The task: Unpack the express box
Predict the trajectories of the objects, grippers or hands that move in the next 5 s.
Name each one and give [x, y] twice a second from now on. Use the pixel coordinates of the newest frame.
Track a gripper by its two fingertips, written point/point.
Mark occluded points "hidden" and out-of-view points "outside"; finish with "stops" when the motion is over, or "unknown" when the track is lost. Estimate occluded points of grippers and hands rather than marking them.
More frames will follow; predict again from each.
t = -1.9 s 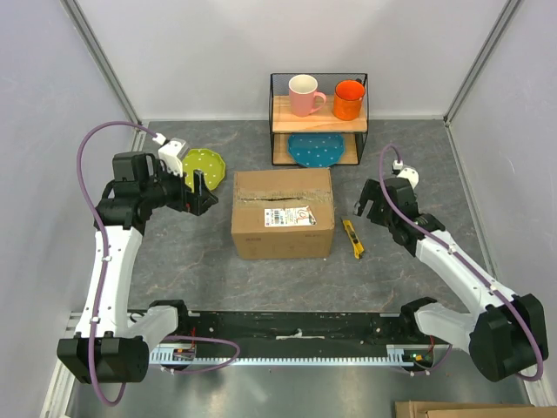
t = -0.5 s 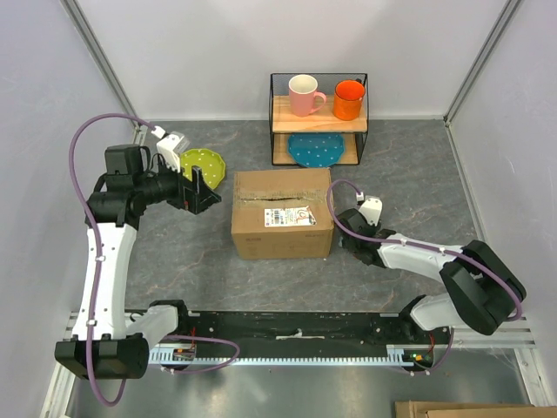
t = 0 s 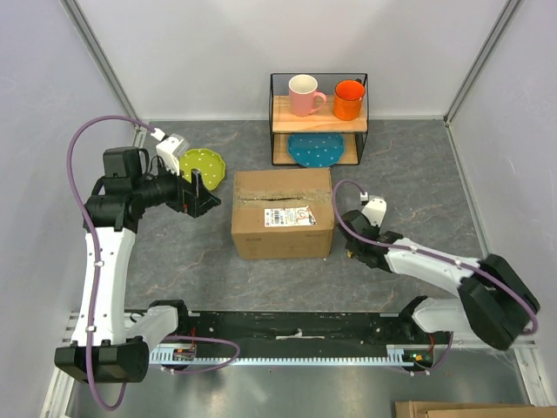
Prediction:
yellow utility knife: [350, 236] [340, 192] [287, 218] [264, 231] [264, 236] [265, 242] [267, 242] [271, 217] [259, 184] [250, 160] [251, 162]
robot's left gripper: [198, 189]/[220, 200] [207, 189]/[224, 203] [221, 188]/[228, 209] [233, 200]/[234, 224] [248, 221]/[244, 248] [250, 232]/[246, 255] [252, 250]/[252, 250] [255, 214]/[255, 214] [236, 163]/[236, 163] [234, 173]/[234, 173] [235, 177]/[235, 177]
robot's right gripper: [354, 238]/[360, 240] [342, 197]/[349, 196] [283, 219]/[287, 213] [267, 230]/[271, 223] [265, 238]/[267, 231] [263, 245]/[265, 238] [265, 249]/[266, 242] [279, 216]/[307, 180] [279, 214]/[306, 182] [253, 185]/[265, 165] [240, 175]/[247, 162]

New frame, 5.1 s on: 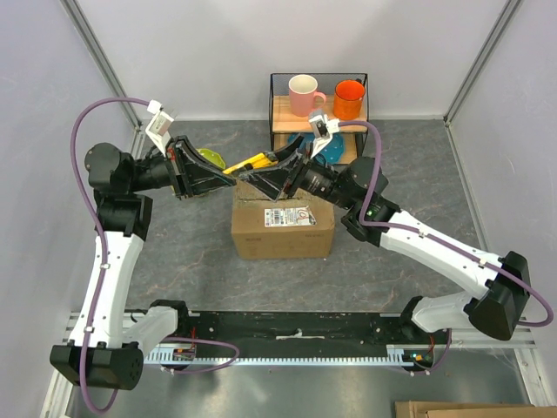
yellow utility knife: [251, 163] [250, 169] [256, 171] [253, 179] [253, 182] [256, 171] [256, 168] [255, 171] [255, 174] [258, 173] [273, 169]
robot's left gripper: [235, 179]/[235, 179] [235, 185]/[235, 185] [237, 189]/[235, 198] [235, 198]/[235, 198] [234, 206]/[234, 206] [235, 196]/[235, 196] [233, 195]/[233, 195] [233, 196]/[233, 196] [235, 201]/[235, 201] [235, 204]/[235, 204] [224, 191]/[238, 203]
robot's right gripper: [240, 173]/[247, 161] [238, 164]/[239, 164] [252, 161]/[253, 160] [251, 167]/[252, 165] [246, 177]/[252, 160] [259, 194]/[266, 174] [248, 188]/[253, 170] [241, 186]/[244, 169] [233, 181]/[235, 169] [233, 180]/[233, 177] [265, 162]/[268, 159]

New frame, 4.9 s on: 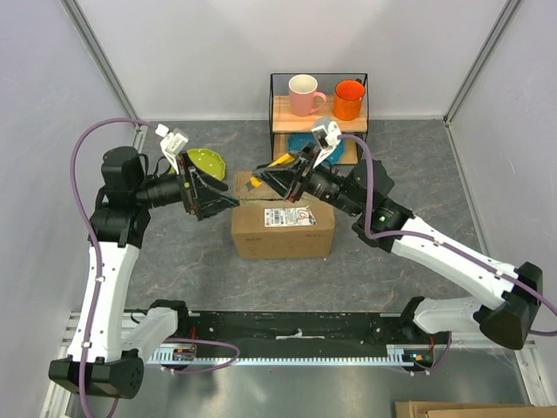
cardboard box: [283, 214] [283, 214] [286, 213] [292, 231] stops
robot's left gripper: [228, 187]/[238, 201] [225, 221]/[244, 231] [236, 217]/[253, 228] [230, 211]/[242, 228] [228, 202]/[241, 217] [231, 191]/[245, 202] [236, 198]/[249, 206] [241, 199]/[251, 205] stops
robot's right gripper: [255, 169]/[258, 166] [297, 146]/[301, 144] [314, 138]/[318, 137] [315, 146]/[318, 145] [325, 160]/[329, 159] [281, 156]/[285, 154] [260, 171]/[263, 168] [254, 176]/[257, 173] [255, 180]/[258, 178] [256, 180]/[259, 178] [259, 183]/[262, 180]

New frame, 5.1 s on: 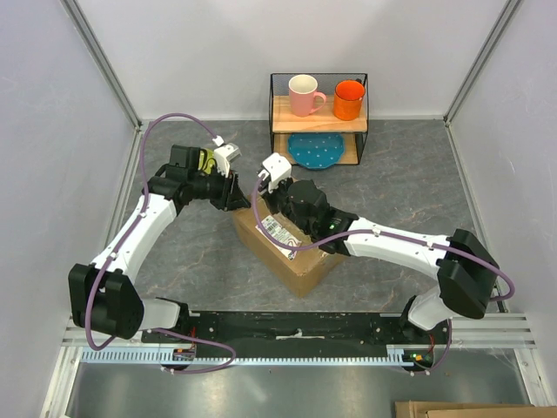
cardboard box: [292, 233] [292, 233] [292, 233] [292, 233] [292, 233] [292, 233] [292, 233] [293, 234] [292, 234] [287, 231] [274, 222]
robot's left gripper: [245, 201]/[249, 204] [245, 201]/[249, 204] [244, 201]/[248, 204] [244, 201]/[248, 204] [244, 201]/[248, 204] [244, 201]/[248, 204] [244, 201]/[248, 204] [244, 201]/[248, 204] [245, 201]/[250, 204] [239, 192]/[243, 195] [223, 184]/[229, 187]
robot's right gripper: [260, 184]/[264, 181] [268, 190]/[271, 187] [276, 200]/[279, 197] [287, 210]/[290, 207] [295, 215]/[298, 213] [301, 222]/[305, 220] [306, 227]/[310, 224] [308, 230]/[312, 227] [311, 235]/[315, 233] [300, 231]/[304, 229] [286, 220]/[289, 218]

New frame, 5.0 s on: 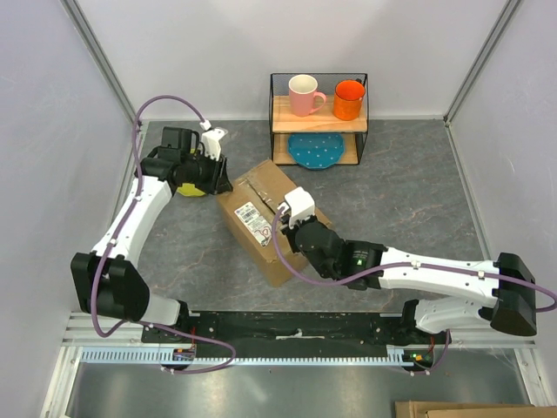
cardboard box: [274, 222] [274, 221] [274, 222] [274, 222] [275, 223] [275, 223] [272, 218] [275, 222] [278, 228] [279, 232] [280, 236]
yellow utility knife: hidden hidden hidden hidden hidden [309, 234] [306, 227] [311, 229] [305, 231] [292, 234] [279, 236]
robot's left gripper: [224, 185]/[230, 187] [236, 173]/[248, 181] [243, 177]/[253, 185] [247, 174]/[254, 180] [250, 177]/[250, 177] [250, 177]/[250, 177] [248, 175]/[248, 175] [247, 174]/[247, 174] [249, 190]/[258, 203] [266, 203]/[266, 228] [265, 233]/[257, 258]
robot's right gripper: [286, 221]/[290, 218] [284, 219]/[288, 216] [283, 220]/[287, 217] [289, 222]/[293, 220] [293, 228]/[297, 226] [297, 232]/[301, 229] [301, 236]/[304, 234] [312, 247]/[313, 246] [311, 238]/[312, 237] [297, 246]/[298, 245] [282, 254]/[283, 252]

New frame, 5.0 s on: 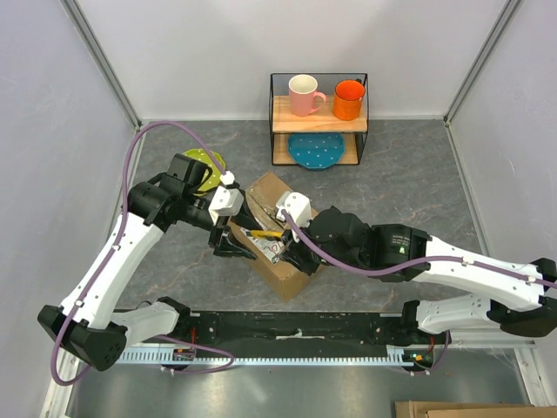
yellow utility knife: [278, 236] [271, 213] [268, 196] [268, 193] [267, 192] [280, 196] [307, 201] [307, 216] [306, 220] hidden hidden
robot's left gripper: [265, 234]/[257, 257] [261, 247]/[261, 247] [258, 209]/[258, 209] [257, 213]/[257, 213] [257, 217]/[257, 217] [256, 221]/[254, 226] [257, 201]/[265, 217] [262, 212]/[269, 235] [262, 210]/[270, 233] stops
robot's right gripper: [281, 254]/[282, 253] [274, 259]/[283, 246] [285, 244]/[304, 217] [259, 213]/[275, 194] [243, 206]/[251, 196] [244, 204]/[246, 201] [297, 199]/[300, 197] [294, 223]/[296, 221] [291, 222]/[294, 220] [292, 227]/[295, 225] [297, 239]/[300, 237]

